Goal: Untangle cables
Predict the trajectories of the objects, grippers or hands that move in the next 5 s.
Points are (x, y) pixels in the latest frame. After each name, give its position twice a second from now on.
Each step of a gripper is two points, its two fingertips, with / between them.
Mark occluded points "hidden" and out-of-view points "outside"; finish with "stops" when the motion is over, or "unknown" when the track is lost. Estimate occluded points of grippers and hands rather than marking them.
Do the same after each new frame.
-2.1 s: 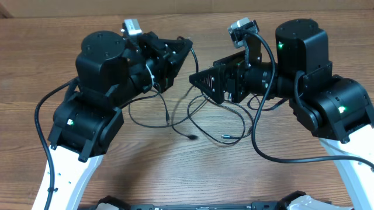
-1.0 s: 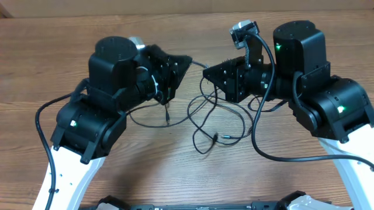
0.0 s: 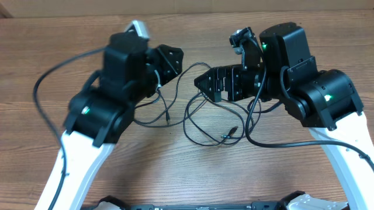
black cable with small plugs: (184, 111) (184, 111) (184, 111) (184, 111) (184, 111) (187, 96) (191, 74) (195, 53) (174, 50) (149, 50) (138, 30)
robot's left gripper: (172, 57)/(180, 52) (179, 35)/(196, 34) (185, 49)/(210, 50) (197, 66)/(219, 55) (204, 72)/(219, 62) (204, 64)/(208, 60) (207, 62)/(207, 61) outside outside outside outside
robot's right gripper: (201, 86)/(229, 78) (205, 87)/(236, 84) (216, 87)/(249, 85) (221, 85)/(254, 83) (222, 89)/(256, 87) (222, 89)/(256, 87) (222, 89)/(256, 88) (223, 90)/(257, 88) (224, 92)/(258, 91) (225, 96)/(260, 95) (225, 97)/(260, 95)

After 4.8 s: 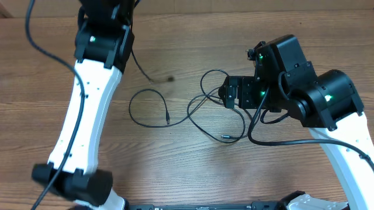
black cable with small plugs: (136, 44) (140, 15) (124, 52) (124, 52) (124, 52) (122, 53) (104, 54) (66, 59) (41, 61) (39, 62) (36, 62)
robot's left gripper: outside outside (21, 44)/(33, 27) (52, 41)/(67, 31) (99, 40)/(115, 38) (88, 50)/(95, 48) (68, 48)/(68, 48) outside (25, 59)/(30, 50) (16, 108)/(28, 93) (38, 112)/(48, 100)
robot's right gripper: (225, 97)/(260, 95) (226, 97)/(260, 96) (228, 103)/(263, 101) (223, 101)/(257, 99) (222, 109)/(256, 108) stops

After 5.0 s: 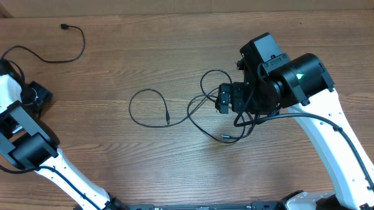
black cable with small plugs: (36, 62) (36, 64) (43, 55) (46, 49) stops
black USB cable: (191, 108) (191, 108) (191, 108) (191, 108) (191, 108) (191, 108) (191, 108) (191, 108) (191, 108) (191, 107) (203, 84)
robot's left gripper: (38, 112)/(48, 100) (42, 105)/(42, 105) (41, 48)/(41, 48) (66, 47)/(63, 31) (70, 51)/(72, 36) (144, 70)/(168, 64) (193, 100)/(210, 106) (194, 100)/(207, 105) (195, 104)/(207, 108) (201, 108)/(201, 108) (226, 65)/(226, 65)
robot's right gripper: (222, 110)/(256, 109) (222, 109)/(256, 108) (222, 110)/(255, 109) (220, 111)/(253, 110) (219, 104)/(253, 103) (260, 89)/(293, 102) (292, 91)/(323, 110) stops

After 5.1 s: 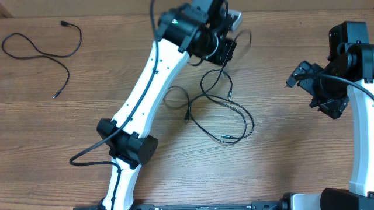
black USB cable: (206, 79) (195, 64) (184, 50) (155, 70) (163, 91) (161, 89) (159, 87) (159, 87) (159, 87) (159, 86) (155, 77)
robot's left gripper: (232, 54)/(232, 54) outside outside (123, 29)/(123, 29) (132, 61)/(134, 60) (123, 71)/(152, 66) (114, 87)/(141, 78) (127, 101)/(146, 94) (134, 105)/(145, 99) (140, 102)/(140, 102) (125, 58)/(125, 58)

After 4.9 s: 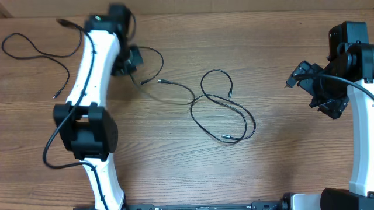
black USB cable: (155, 78) (153, 71) (150, 64) (142, 58) (113, 53) (95, 56) (89, 59) (77, 62) (58, 67) (51, 69) (63, 68)
robot's left gripper: (129, 70)/(129, 70) (121, 17)/(121, 17) (125, 16)/(125, 16) (127, 17)/(127, 17) (89, 15)/(89, 15) (57, 19)/(57, 19) (62, 15)/(62, 15) (52, 22)/(52, 22) (28, 29)/(28, 28) (3, 51)/(3, 50) (29, 27)/(29, 27)

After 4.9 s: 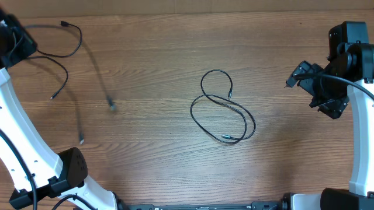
black USB cable: (63, 67) (64, 70) (55, 83) (44, 98) (35, 109) stops
robot's left gripper: (21, 30)/(21, 30) (31, 49)/(31, 49) (5, 78)/(4, 78) outside outside (9, 100)/(18, 78) (47, 101)/(58, 87) (46, 85)/(61, 73) (53, 87)/(69, 79) (63, 87)/(68, 85) (71, 45)/(71, 45)

